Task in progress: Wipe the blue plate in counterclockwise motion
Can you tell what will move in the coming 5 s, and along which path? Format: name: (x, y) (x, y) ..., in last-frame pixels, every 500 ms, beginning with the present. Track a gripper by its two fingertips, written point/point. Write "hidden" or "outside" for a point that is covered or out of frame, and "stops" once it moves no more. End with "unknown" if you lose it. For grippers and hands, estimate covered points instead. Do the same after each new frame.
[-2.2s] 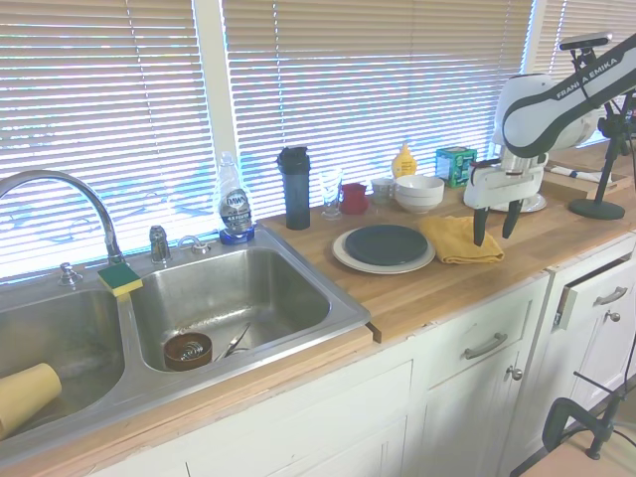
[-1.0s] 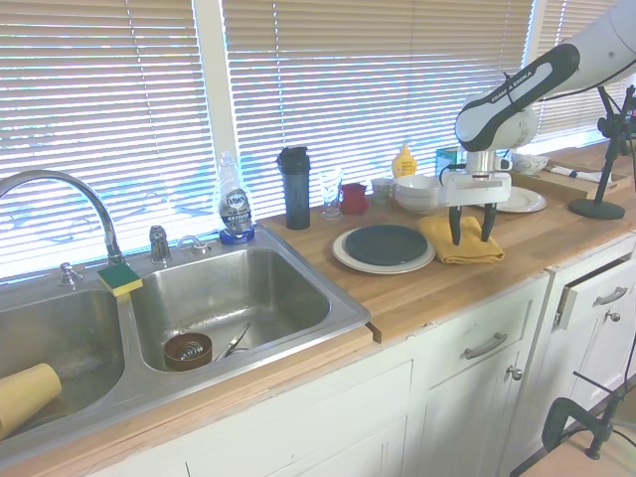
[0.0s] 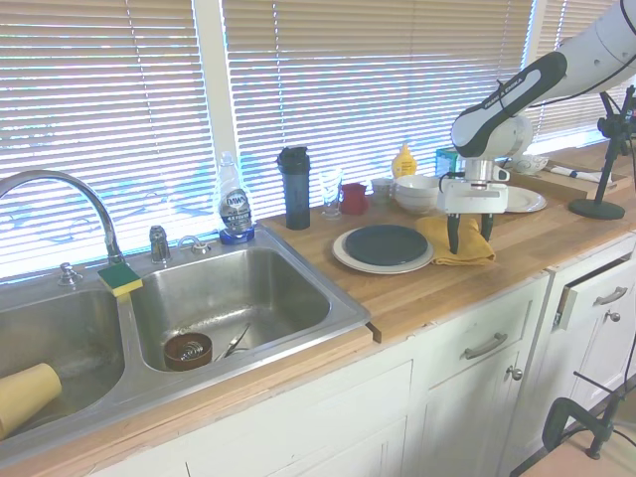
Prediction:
yellow cloth: (455, 241) (454, 241) (454, 241) (455, 241) (455, 241) (456, 232) (445, 203) (426, 181) (401, 191) (390, 220) (389, 230)
gripper: (481, 252)/(456, 254) (481, 253)/(455, 254) (480, 252)/(454, 254) (477, 251)/(458, 254) (475, 251)/(471, 251) (472, 228)/(471, 228) (461, 188)/(460, 188) (437, 165)/(436, 165) (410, 178)/(409, 178) (399, 208)/(398, 208) (401, 226)/(400, 227)

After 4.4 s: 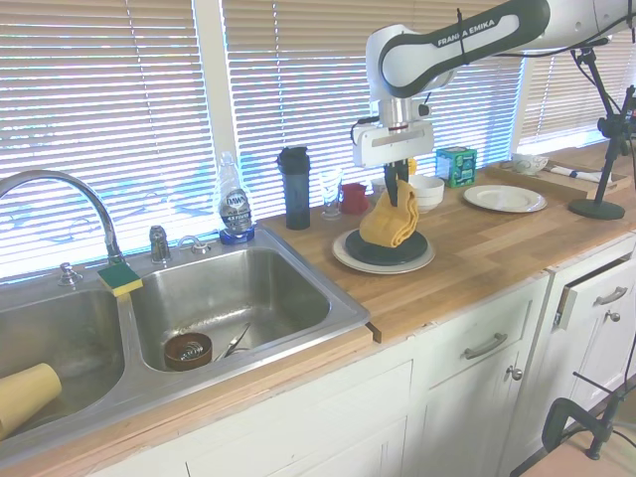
yellow cloth: (391, 218) (389, 228) (387, 237) (378, 240) (375, 244) (385, 247) (396, 243) (386, 238) (368, 238) (375, 240) (388, 243)
gripper: (400, 203)/(399, 203) (399, 224)/(398, 225) (408, 240)/(408, 240) (400, 243)/(399, 243) (385, 250)/(384, 250) (413, 249)/(412, 249) (421, 248)/(420, 248) (406, 239)/(406, 240) (385, 242)/(384, 243) (390, 247)/(389, 247) (412, 251)/(411, 251)

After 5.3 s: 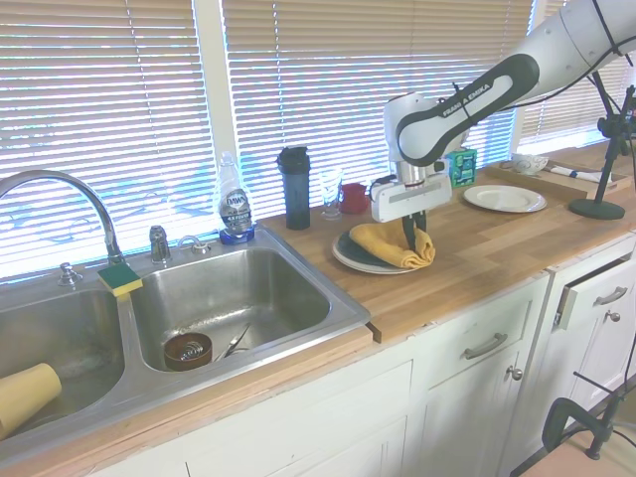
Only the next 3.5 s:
yellow cloth: (394, 244) (395, 233) (417, 226) (437, 233) (456, 241) (456, 241) (457, 241) (461, 242)
gripper: (418, 248)/(417, 248) (414, 231)/(413, 231) (443, 210)/(442, 210) (465, 217)/(464, 217) (474, 245)/(473, 245) (473, 246)/(472, 247) (476, 246)/(469, 247) (495, 228)/(477, 232)

